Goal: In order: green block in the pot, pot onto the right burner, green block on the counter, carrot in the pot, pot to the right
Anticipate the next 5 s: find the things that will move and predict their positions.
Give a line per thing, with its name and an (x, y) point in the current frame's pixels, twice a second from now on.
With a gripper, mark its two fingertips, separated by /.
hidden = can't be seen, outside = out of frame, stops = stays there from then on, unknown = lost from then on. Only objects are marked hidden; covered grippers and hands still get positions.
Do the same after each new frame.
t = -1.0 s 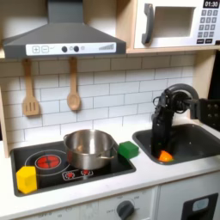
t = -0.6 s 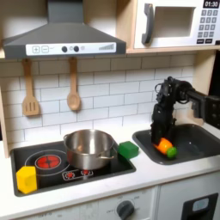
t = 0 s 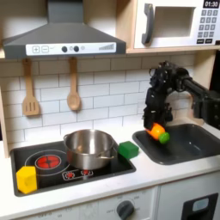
orange toy carrot: (158, 133) (144, 127) (130, 122) (118, 119) (106, 120) (98, 130) (92, 142) (87, 152) (87, 152) (90, 150) (97, 148)
silver metal pot: (89, 150) (89, 150) (89, 150) (89, 150) (89, 150) (89, 150) (89, 150) (89, 150) (89, 150) (91, 149) (97, 148)
gripper: (149, 127)/(156, 125) (137, 119)/(144, 116) (122, 116)/(128, 113) (110, 111)/(116, 108) (98, 113)/(104, 110) (91, 123)/(96, 120) (87, 129)/(96, 125) (88, 134)/(96, 132) (94, 141)/(95, 140) (102, 143)/(102, 143) (109, 143)/(109, 143)

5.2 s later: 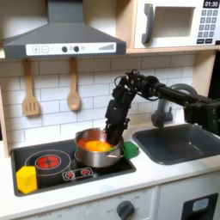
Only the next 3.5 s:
orange toy carrot: (99, 147) (101, 148) (109, 147) (111, 148) (115, 148) (117, 148) (113, 152) (111, 153)
silver metal pot: (99, 148) (104, 147) (109, 147) (112, 148) (115, 149) (117, 150) (115, 151) (115, 151)
green block: (128, 150) (131, 149) (136, 149) (139, 149) stops
gripper: (112, 143)/(112, 143) (118, 142)/(118, 142) (124, 143)/(124, 143) (129, 142)/(129, 142) (132, 143)/(132, 143) (128, 141)/(133, 139) (122, 125)/(132, 122) (118, 114)/(128, 111)

